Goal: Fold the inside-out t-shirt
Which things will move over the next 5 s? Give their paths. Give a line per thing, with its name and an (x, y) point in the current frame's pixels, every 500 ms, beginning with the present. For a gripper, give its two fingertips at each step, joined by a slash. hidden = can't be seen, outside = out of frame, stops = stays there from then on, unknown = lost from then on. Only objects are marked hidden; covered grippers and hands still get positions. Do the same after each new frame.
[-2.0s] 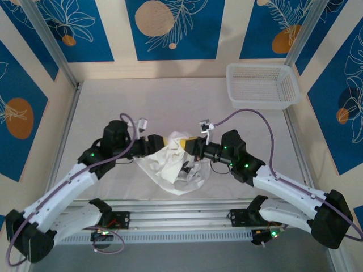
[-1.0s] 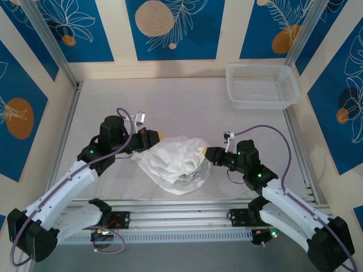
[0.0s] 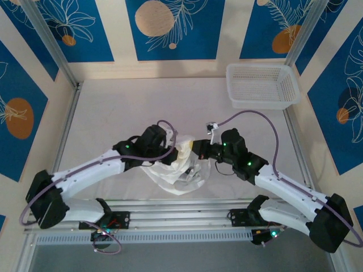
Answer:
robot's left gripper: (176, 154)/(176, 154) (175, 148)/(176, 148) (177, 149)/(177, 149) (154, 141)/(158, 141) (152, 147)/(159, 151) (171, 148)/(179, 151) (171, 141)/(172, 141) (171, 136)/(172, 136) (166, 137)/(166, 137) (164, 136)/(164, 136) (148, 132)/(156, 133)
robot's right gripper: (191, 143)/(191, 143) (196, 147)/(201, 146) (178, 149)/(185, 143) (178, 148)/(178, 148) (181, 145)/(181, 145) (180, 145)/(180, 145) (182, 145)/(182, 145) (165, 158)/(169, 152) (168, 153)/(174, 147) (167, 153)/(167, 153) (175, 149)/(175, 149)

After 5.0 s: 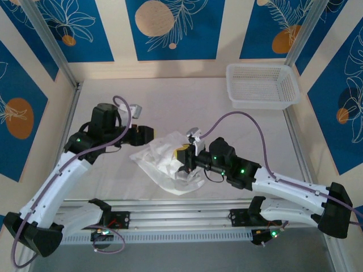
robot's left gripper: (148, 132)/(155, 133) (156, 155)/(170, 167) (148, 140)/(169, 148) (146, 142)/(151, 143) (155, 132)/(155, 132) (176, 137)/(176, 137) (185, 140)/(192, 143) (149, 141)/(160, 146) (143, 147)/(155, 151) stops
robot's right gripper: (175, 149)/(175, 149) (178, 147)/(179, 147) (179, 148)/(179, 148) (181, 150)/(181, 150) (184, 169)/(185, 169) (191, 157)/(197, 152) (208, 151)/(215, 149) (193, 154)/(198, 152) (184, 152)/(187, 144) (184, 157)/(185, 149) (181, 148)/(183, 142)

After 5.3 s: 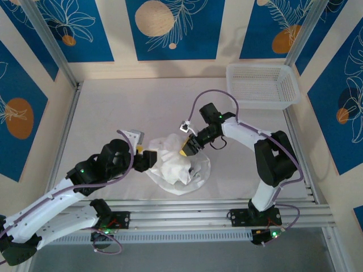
white printed t-shirt: (174, 163) (174, 163) (175, 162) (180, 155) (186, 153) (196, 154) (211, 154) (215, 153) (214, 151) (206, 144) (194, 158)
robot's left gripper: (142, 148)/(155, 152) (142, 148)/(155, 152) (143, 149)/(156, 153) (159, 161)/(172, 165) (171, 173)/(184, 178) (148, 132)/(148, 132) (163, 175)/(173, 176) (183, 170)/(197, 171) (176, 169)/(177, 169) (138, 143)/(138, 143) (131, 168)/(138, 166)
robot's right gripper: (181, 153)/(183, 148) (183, 157)/(185, 152) (184, 147)/(184, 147) (214, 102)/(214, 102) (223, 105)/(223, 105) (256, 102)/(256, 102) (251, 106)/(251, 106) (250, 108)/(251, 109) (260, 112)/(260, 112) (277, 111)/(277, 111) (245, 147)/(245, 147)

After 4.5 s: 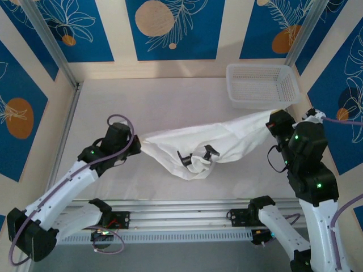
white printed t-shirt: (206, 144) (194, 158) (190, 159) (190, 159) (188, 151) (193, 120) (200, 137) (192, 149) stops
robot's left gripper: (138, 143)/(138, 143) (131, 168)/(138, 166) (149, 140)/(161, 141) (154, 131)/(166, 138) (141, 122)/(141, 122) (102, 77)/(102, 77) (111, 97)/(111, 96) (126, 122)/(126, 122) (124, 119)/(131, 116) (132, 147)/(140, 146) (135, 148)/(140, 148)
robot's right gripper: (277, 110)/(277, 111) (245, 147)/(245, 147) (237, 158)/(237, 158) (236, 153)/(236, 153) (255, 139)/(255, 139) (293, 98)/(293, 98) (282, 96)/(282, 96) (248, 117)/(248, 118) (246, 112)/(247, 112) (242, 114)/(242, 114) (241, 115)/(241, 115)

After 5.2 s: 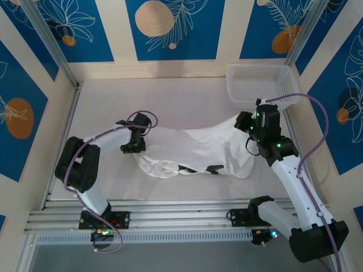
white printed t-shirt: (192, 149) (192, 149) (184, 124) (186, 93) (185, 121) (178, 120) (177, 110) (176, 130) (163, 149) (159, 153) (159, 153)
robot's left gripper: (132, 150)/(134, 150) (129, 149)/(132, 148) (125, 131)/(125, 131) (41, 64)/(41, 64) (46, 68)/(47, 68) (58, 73)/(58, 73) (63, 80)/(63, 80) (59, 57)/(60, 57) (101, 77)/(112, 72) (160, 135)/(171, 137) (180, 185)/(190, 193)
robot's right gripper: (241, 115)/(241, 115) (240, 115)/(240, 115) (241, 105)/(241, 105) (317, 52)/(317, 52) (333, 45)/(333, 45) (294, 47)/(294, 47) (280, 61)/(280, 61) (289, 49)/(289, 49) (219, 71)/(229, 73) (217, 135)/(226, 137) (217, 170)/(228, 174)

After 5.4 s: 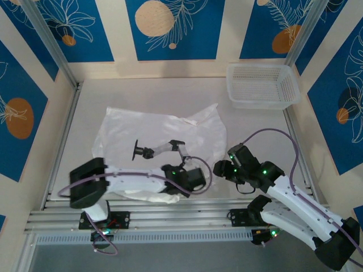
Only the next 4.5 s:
white printed t-shirt: (159, 153) (158, 151) (157, 149) (155, 148) (154, 147) (154, 148) (155, 151) (153, 150) (155, 148) (157, 147)
robot's left gripper: (184, 182)/(184, 182) (182, 171)/(182, 171) (180, 163)/(180, 163) (169, 160)/(169, 160) (166, 159)/(167, 159) (157, 153)/(157, 153) (146, 147)/(156, 149) (165, 161)/(177, 167) (183, 157)/(183, 157) (176, 155)/(177, 155)
robot's right gripper: (216, 169)/(227, 173) (191, 176)/(200, 180) (192, 170)/(192, 170) (197, 169)/(206, 171) (173, 165)/(184, 165) (189, 154)/(189, 154) (200, 153)/(200, 153) (199, 149)/(200, 149) (215, 144)/(220, 147) (195, 165)/(199, 164)

